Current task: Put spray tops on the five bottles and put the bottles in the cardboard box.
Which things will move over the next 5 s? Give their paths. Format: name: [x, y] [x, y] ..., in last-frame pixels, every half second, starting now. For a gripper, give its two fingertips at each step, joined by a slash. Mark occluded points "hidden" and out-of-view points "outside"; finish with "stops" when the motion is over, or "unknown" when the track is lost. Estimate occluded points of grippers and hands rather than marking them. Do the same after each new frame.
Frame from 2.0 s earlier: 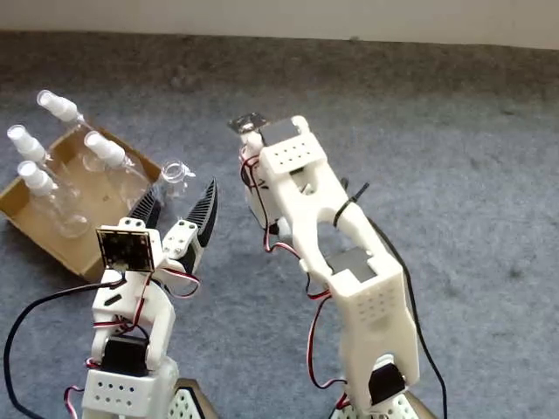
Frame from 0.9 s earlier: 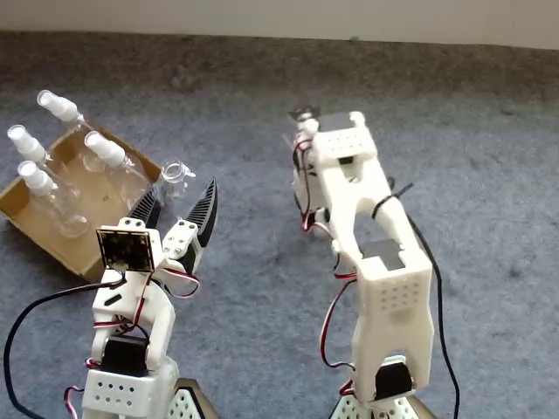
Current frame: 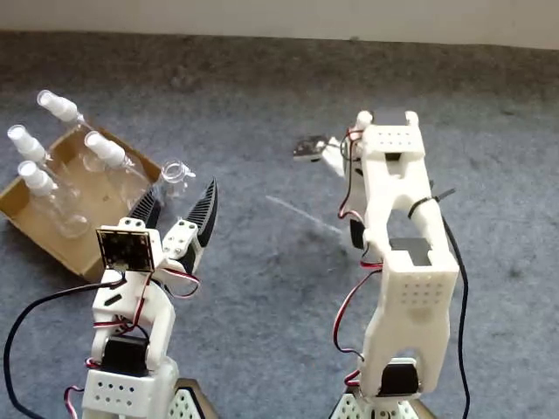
white spray top with tube: [335, 230] [334, 242] [323, 255] [323, 255] [323, 255] [322, 257] [321, 258] [321, 258] [326, 241] [327, 226] [327, 218]
right gripper: [358, 249]/[370, 232] [355, 249]/[376, 232] [336, 213]/[372, 205] [318, 237]/[364, 241] [321, 248]/[359, 245] [326, 264]/[356, 264] [327, 273]/[357, 276] [335, 297]/[345, 299] [342, 274]/[351, 276] [344, 257]/[353, 258] [343, 232]/[357, 230]

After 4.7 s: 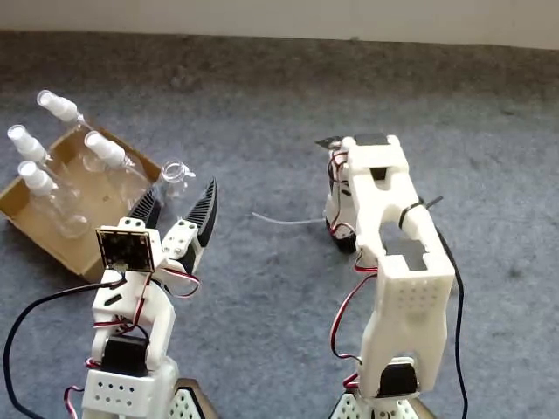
white spray top with tube: [327, 220] [328, 218] [328, 219] [328, 220] [327, 221] [328, 222] [331, 223] [332, 212] [346, 183] [363, 151] [378, 160]
clear plastic bottle: [176, 194] [176, 194] [176, 194] [176, 194] [176, 194] [176, 194] [176, 194] [176, 194] [203, 207] [236, 224] [278, 264]
left gripper: [159, 182]/[214, 178] [159, 182]/[214, 178] [159, 182]/[214, 178] [159, 182]/[214, 178] [159, 182]/[214, 178] [159, 182]/[214, 178] [159, 182]/[214, 178] [159, 182]/[214, 178] [189, 194]/[241, 199] [227, 209]/[274, 225] [273, 240]/[309, 272]
right gripper: [344, 251]/[353, 251] [343, 221]/[358, 220] [346, 203]/[361, 211] [344, 211]/[366, 221] [337, 211]/[360, 229] [332, 212]/[354, 231] [332, 212]/[350, 228] [328, 201]/[350, 210] [339, 164]/[365, 168] [355, 122]/[382, 123] [365, 137]/[397, 137]

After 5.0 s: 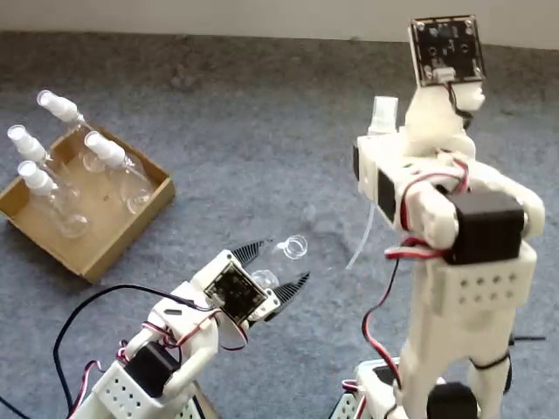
white spray top with tube: [378, 160] [368, 166] [360, 168] [342, 168] [330, 172] [331, 175] [326, 180] [314, 212] [302, 231] [300, 241] [291, 241]
left gripper: [273, 240]/[309, 272] [278, 243]/[315, 277] [283, 246]/[319, 280] [283, 246]/[319, 280] [283, 246]/[319, 280] [283, 246]/[319, 280] [283, 246]/[319, 280] [273, 230]/[309, 264] stops
right gripper: [365, 137]/[397, 137] [355, 141]/[392, 141] [348, 141]/[388, 143] [327, 146]/[368, 145] [313, 153]/[354, 147] [314, 155]/[354, 145] [310, 161]/[348, 157] [302, 198]/[340, 190] [285, 220]/[320, 209] [283, 232]/[313, 216] [290, 235]/[321, 212]

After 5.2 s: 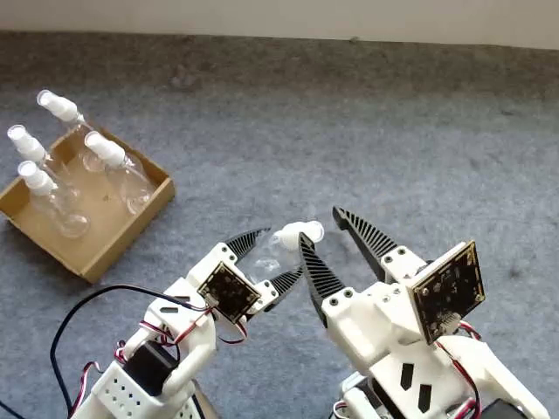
white spray top with tube: [291, 241] [255, 209] [223, 188] [229, 170] [236, 153] [256, 133] [282, 130] [294, 138] [297, 144] [294, 156] [281, 156]
clear plastic bottle: [273, 257] [242, 228] [219, 209] [225, 193] [230, 177] [248, 161] [273, 158] [286, 161] [292, 164] [298, 165] [291, 161]
left gripper: [271, 228]/[307, 262] [232, 199]/[277, 223] [199, 185]/[252, 197] [208, 171]/[260, 184] [217, 157]/[268, 171] [236, 142]/[286, 159] [260, 138]/[310, 157] [272, 140]/[324, 161] [278, 141]/[332, 164] [281, 145]/[337, 167] [271, 144]/[327, 163]
right gripper: [301, 233]/[335, 208] [333, 203]/[339, 200] [312, 216]/[317, 215] [290, 224]/[295, 223] [268, 233]/[273, 231] [258, 223]/[263, 221] [266, 208]/[272, 205] [276, 204]/[282, 201] [283, 204]/[289, 202] [296, 198]/[303, 196] [296, 201]/[302, 199]

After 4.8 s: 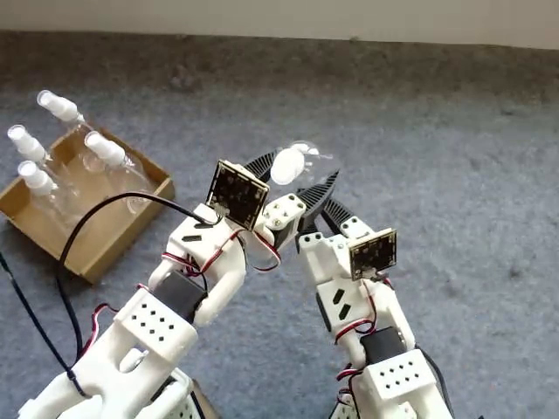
white spray top with tube: [291, 163] [266, 146] [200, 108] [103, 87] [30, 68] [40, 112] [60, 161] [76, 179] [92, 197] stops
clear plastic bottle: [301, 166] [275, 153] [211, 121] [117, 106] [50, 94] [59, 137] [76, 184] [89, 203] [102, 222] stops
left gripper: [283, 148]/[339, 169] [254, 137]/[310, 155] [183, 115]/[242, 122] [87, 106]/[146, 103] [24, 100]/[77, 89] [34, 142]/[85, 132] [49, 186]/[95, 175] [63, 201]/[107, 192] [78, 216]/[119, 209] stops
right gripper: [306, 193]/[313, 191] [281, 213]/[286, 211] [281, 215]/[286, 213] stops

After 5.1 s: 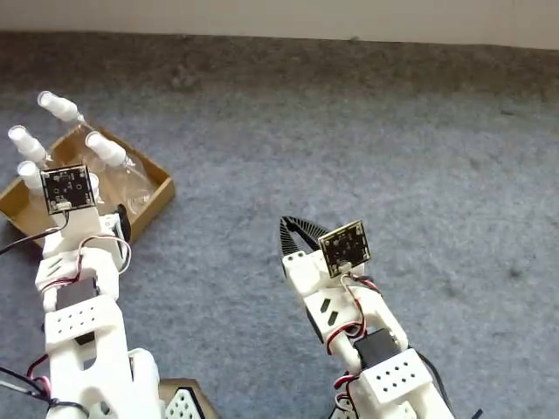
white spray top with tube: [93, 195] [94, 184] [93, 177] [92, 181] [90, 187] [89, 193] stops
left gripper: [79, 212]/[121, 204] [80, 207]/[122, 202] [79, 203]/[121, 198] [78, 205]/[121, 200] [76, 209]/[119, 202] [74, 212]/[118, 205] [68, 218]/[121, 217] [71, 222]/[117, 222] [85, 227]/[122, 227] [100, 232]/[129, 232] [115, 237]/[135, 237]

